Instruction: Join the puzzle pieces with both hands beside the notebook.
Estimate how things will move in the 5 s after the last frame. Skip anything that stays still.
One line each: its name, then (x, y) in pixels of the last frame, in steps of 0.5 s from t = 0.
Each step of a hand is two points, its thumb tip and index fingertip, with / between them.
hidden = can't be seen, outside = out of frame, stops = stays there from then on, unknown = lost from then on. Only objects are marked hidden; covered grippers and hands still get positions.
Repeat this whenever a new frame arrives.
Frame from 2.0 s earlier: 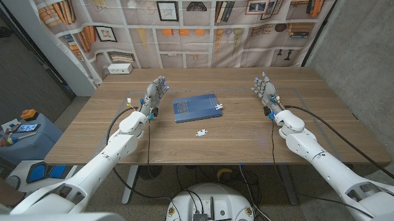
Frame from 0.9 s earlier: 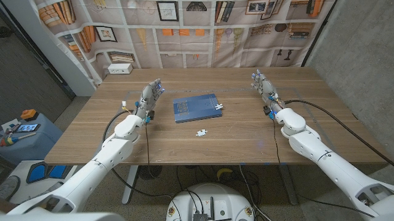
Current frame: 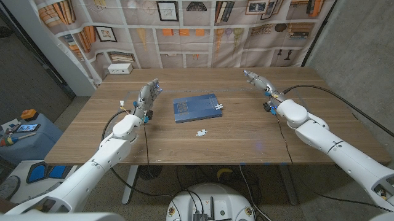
right hand: (247, 74)/(244, 71) (243, 76)/(239, 71) (237, 80)/(236, 72) (232, 85)/(232, 73) (230, 89)/(229, 75) (230, 93)/(227, 78) (230, 97)/(225, 81) (230, 101)/(223, 85) (231, 104)/(222, 89) (230, 107)/(222, 93) (229, 109)/(221, 96)

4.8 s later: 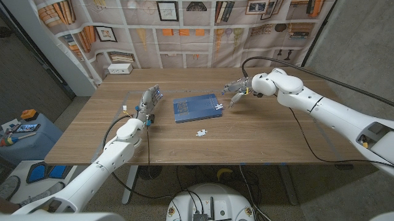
right hand: (229, 108)/(222, 95) (228, 110)/(221, 97) (226, 111)/(220, 99) (223, 110)/(219, 100) (222, 109)/(219, 100) stops

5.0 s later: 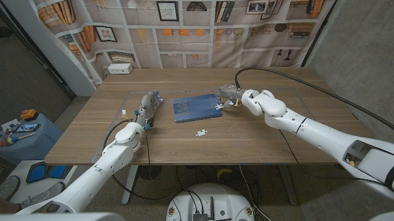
left hand: (154, 92)/(158, 90) (154, 92)/(158, 90) (154, 92)/(158, 90) (155, 92)/(158, 90) (155, 93)/(158, 90) (155, 93)/(159, 90) (156, 93)/(160, 90) (156, 93)/(160, 90) (156, 93)/(160, 89) (155, 93)/(161, 88) (162, 98)/(166, 92)

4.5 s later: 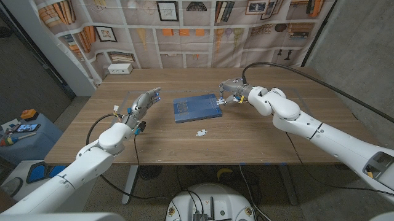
left hand: (155, 93)/(161, 88) (162, 98)/(166, 92) (168, 103)/(171, 95) (174, 108)/(175, 99) (178, 115)/(180, 105) (182, 122)/(185, 111) (186, 127)/(189, 116) (190, 131)/(193, 120) (193, 136)/(197, 124) (196, 139)/(200, 127) (196, 141)/(200, 129)
right hand: (223, 103)/(222, 99) (224, 104)/(222, 100) (225, 104)/(223, 101) (226, 105)/(224, 101) (227, 106)/(225, 102) (228, 107)/(226, 104) (228, 108)/(226, 105) stops

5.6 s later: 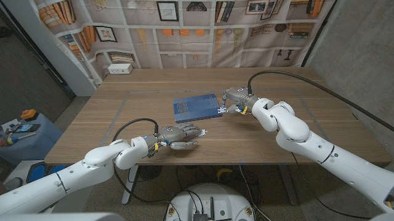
white puzzle piece: (222, 110) (222, 110) (222, 109) (222, 110) (222, 111) (222, 112) (222, 115) (222, 117) (223, 119) (222, 119) (220, 121)
right hand: (225, 111)/(223, 107) (225, 111)/(223, 107) (225, 111)/(223, 107) (225, 111)/(223, 107) (225, 112)/(223, 109) (225, 113)/(223, 110) (225, 116)/(223, 112) (225, 118)/(223, 115) (225, 120)/(224, 116) (225, 121)/(224, 117) (222, 123)/(221, 119)

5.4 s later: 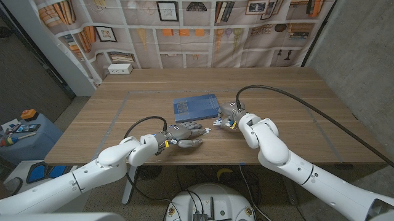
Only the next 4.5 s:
white puzzle piece: (217, 123) (215, 124) (214, 126) (213, 127) stops
right hand: (220, 124)/(219, 120) (219, 125)/(217, 122) (217, 127)/(215, 123) (216, 128)/(215, 124) stops

